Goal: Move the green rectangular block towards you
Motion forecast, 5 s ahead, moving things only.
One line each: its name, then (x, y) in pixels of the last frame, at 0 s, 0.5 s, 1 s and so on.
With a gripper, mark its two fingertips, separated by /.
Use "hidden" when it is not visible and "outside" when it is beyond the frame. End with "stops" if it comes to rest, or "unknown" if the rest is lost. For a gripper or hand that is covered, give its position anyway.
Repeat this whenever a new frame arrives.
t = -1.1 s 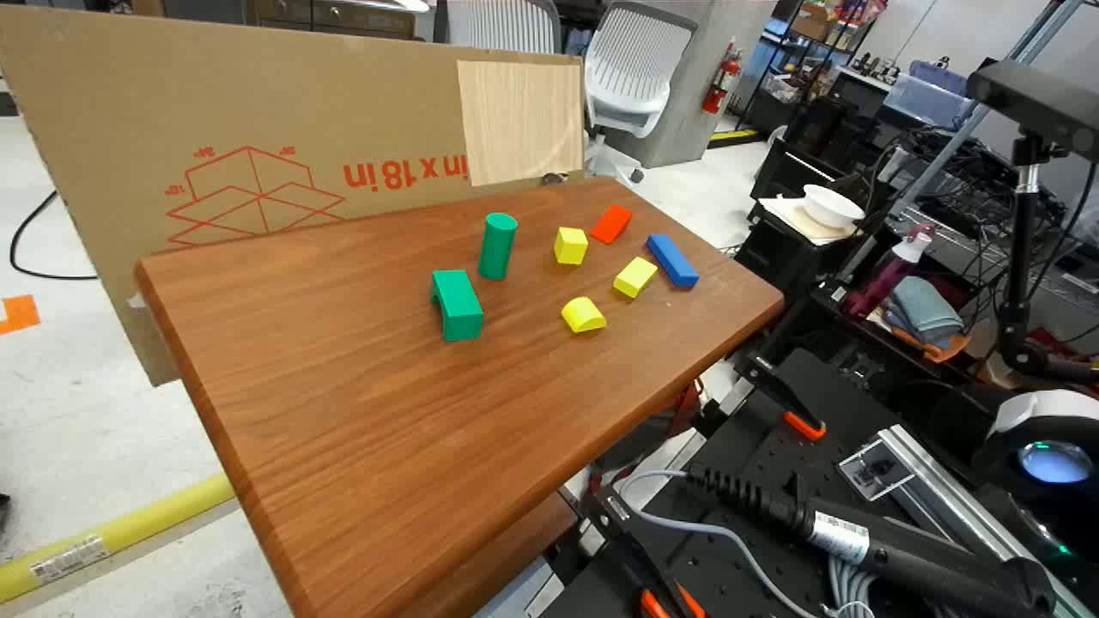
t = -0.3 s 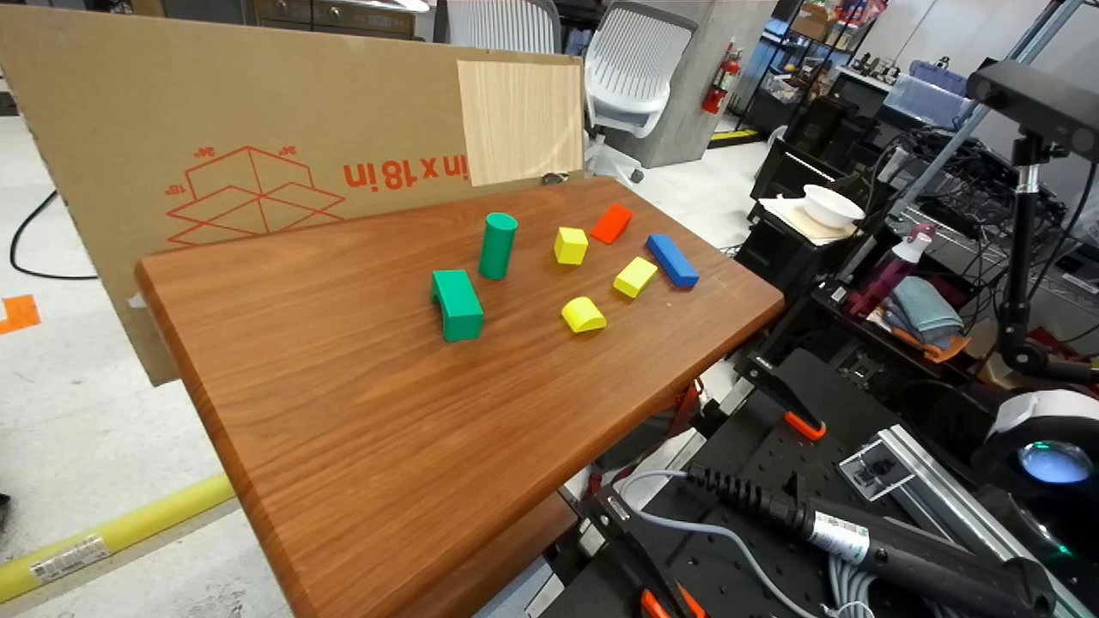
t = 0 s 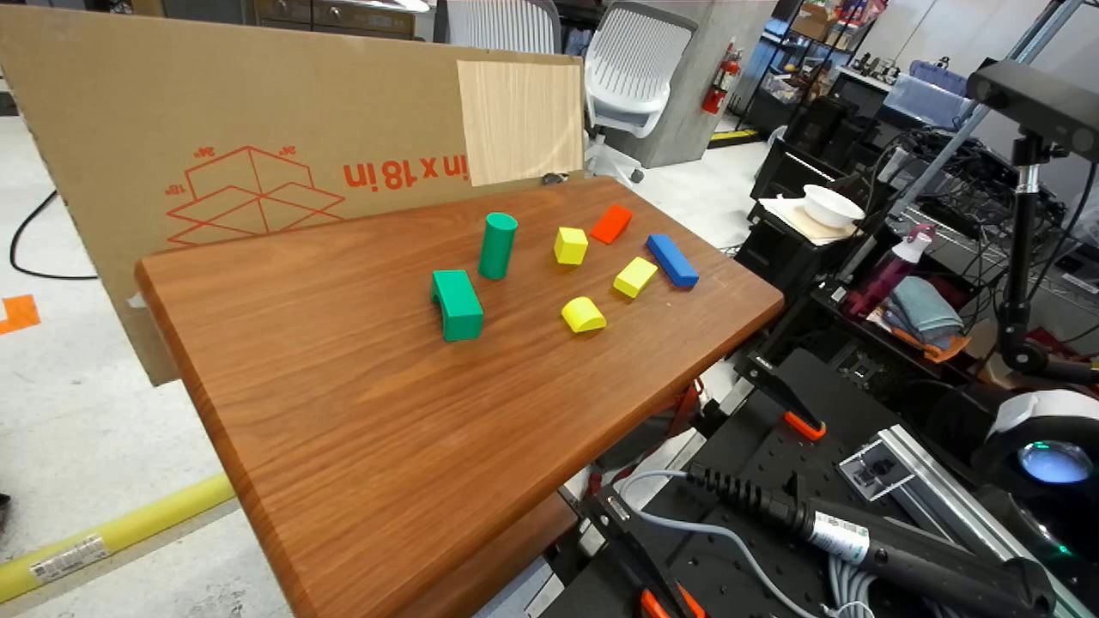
green arch block: (457, 304) (457, 304) (457, 304) (457, 304) (457, 304) (457, 304) (457, 304) (457, 304) (485, 311) (520, 320) (555, 328)
gripper: outside (798, 139)/(749, 125) (711, 212)/(653, 207) (645, 261)/(582, 270) (577, 276)/(504, 288) (541, 257)/(455, 266) (531, 282)/(443, 296) (508, 289)/(418, 304) (484, 305)/(441, 313) (485, 323)/(457, 334) (562, 325)/(551, 342)

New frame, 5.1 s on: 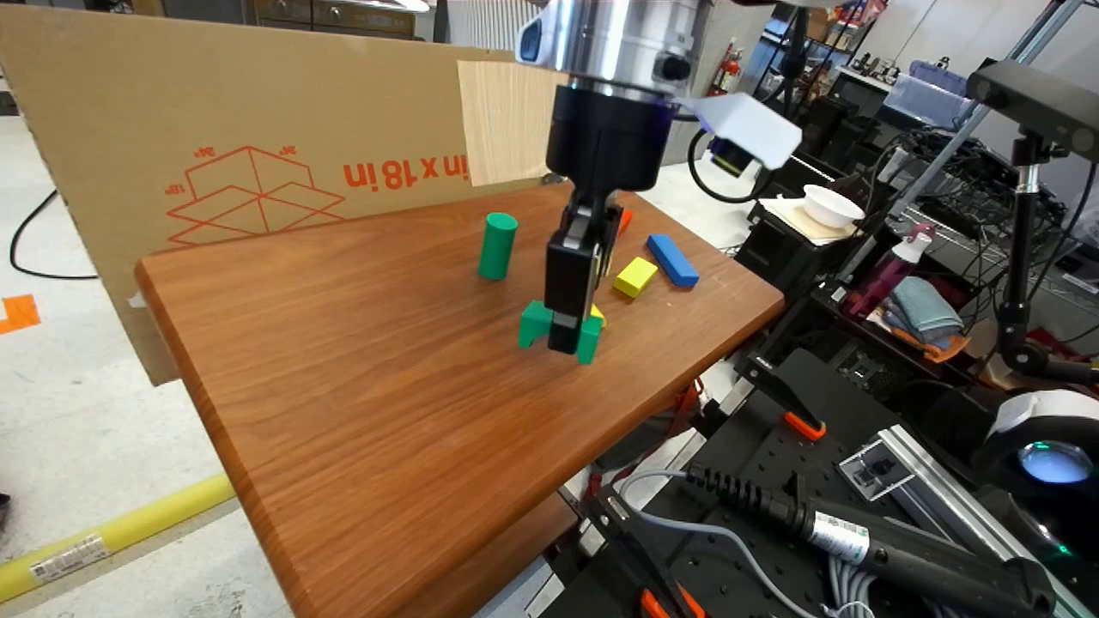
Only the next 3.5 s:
green arch block: (560, 330) (601, 377) (608, 375) (594, 351) stops
gripper: (571, 330)/(562, 348) (608, 383)/(618, 407) (613, 368)/(634, 390) (589, 340)/(609, 363) (590, 335)/(614, 367) (592, 323)/(631, 391) (585, 251)/(590, 313) (648, 145)/(620, 177)

